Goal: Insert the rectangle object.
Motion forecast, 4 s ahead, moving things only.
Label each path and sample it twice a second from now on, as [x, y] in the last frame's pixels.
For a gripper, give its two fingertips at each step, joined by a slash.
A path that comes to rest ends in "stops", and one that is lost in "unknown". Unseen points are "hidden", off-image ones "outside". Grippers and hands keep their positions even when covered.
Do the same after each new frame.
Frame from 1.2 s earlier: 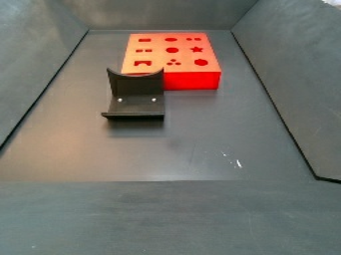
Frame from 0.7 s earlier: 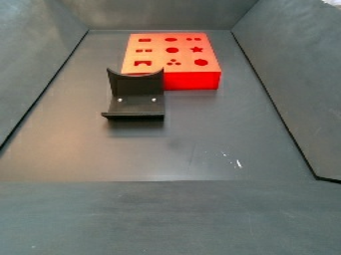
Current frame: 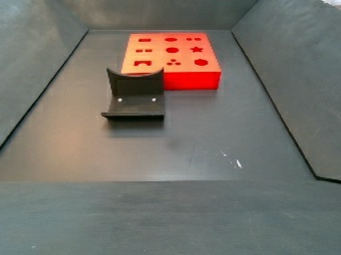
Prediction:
purple rectangular block: hidden hidden [159, 4] [148, 5] [142, 10] [142, 16] [144, 21] [145, 26] [147, 29]
robot gripper: outside outside outside outside outside [134, 6]/[149, 6] [136, 13]/[151, 13] [138, 21]/[152, 20] [139, 25]/[153, 24]

